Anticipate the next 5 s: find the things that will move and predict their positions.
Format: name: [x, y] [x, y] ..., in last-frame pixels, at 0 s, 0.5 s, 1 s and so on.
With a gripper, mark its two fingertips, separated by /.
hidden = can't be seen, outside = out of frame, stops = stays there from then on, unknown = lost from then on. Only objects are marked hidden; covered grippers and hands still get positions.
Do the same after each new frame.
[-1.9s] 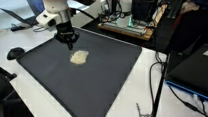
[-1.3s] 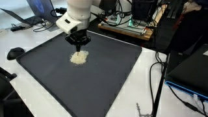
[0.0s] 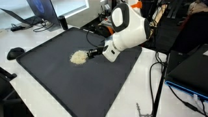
thin wooden stick: [85, 58] [88, 59] hidden hidden [78, 55] [72, 52] [66, 50] [63, 49] [62, 48] [63, 50] [65, 50]
gripper: [88, 56]/[90, 56] [91, 58]/[92, 58] [90, 59]/[91, 59] [84, 56]/[86, 56] [78, 52]/[80, 51] [69, 48]/[71, 48] [61, 44]/[63, 44] [58, 43]/[59, 42] [57, 43]/[58, 43] [59, 46]/[60, 45] [62, 46]/[63, 45]

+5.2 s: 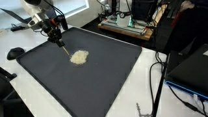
thin wooden stick: [66, 50] [68, 51] [68, 48] [67, 44] [68, 41] [74, 38] [78, 36] [83, 37] [83, 38] [84, 40] [85, 42]
gripper: [62, 46]/[63, 45] [65, 46]/[66, 46] [65, 47]/[66, 46] [63, 42]/[64, 42] [65, 36]/[66, 35] [71, 33]/[73, 33] [76, 30]/[78, 30] [81, 31]/[83, 31] [84, 30]/[86, 31] [87, 30]/[89, 31] [85, 35]/[87, 36]

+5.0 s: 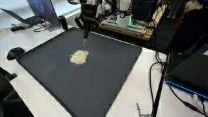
thin wooden stick: [85, 42] [80, 46] [75, 50] [72, 52] [72, 54] [72, 54] [72, 54] [72, 54] [72, 51] [73, 49] [71, 50]
gripper: [85, 35]/[87, 36] [77, 40]/[79, 41] [73, 44]/[75, 44] [71, 47]/[73, 47] [71, 49]/[72, 49] [70, 49]/[72, 49] [70, 49]/[72, 49] [71, 49]/[72, 49] [69, 46]/[71, 46] [69, 41]/[71, 41] [66, 40]/[67, 40]

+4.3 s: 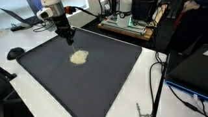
thin wooden stick: [73, 48] [71, 49] [69, 51] [68, 52] [68, 53] [68, 54] [65, 53] [60, 51] [53, 51] [55, 49] [62, 47]
gripper: [70, 43]/[72, 43] [66, 39]/[68, 39] [64, 44]/[65, 43] [64, 48]/[65, 47] [64, 49]/[64, 48] [64, 50]/[65, 49] [62, 50]/[63, 49] [56, 46]/[57, 45] [49, 45]/[50, 45] [51, 43]/[53, 43] [56, 42]/[57, 42]

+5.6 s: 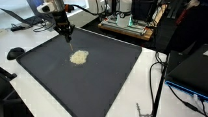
thin wooden stick: [71, 46] [80, 44] [84, 43] [85, 45] [88, 47] [94, 51] [98, 52] [98, 52] [98, 53] [97, 54] [91, 52]
gripper: [68, 40]/[69, 40] [83, 37]/[85, 37] [82, 37]/[83, 37] [83, 38]/[85, 39] [89, 41]/[91, 41] [96, 46]/[98, 46] [101, 49]/[102, 49] [101, 50]/[103, 50] [101, 52]/[102, 52] [100, 53]/[101, 52] [93, 49]/[95, 49]

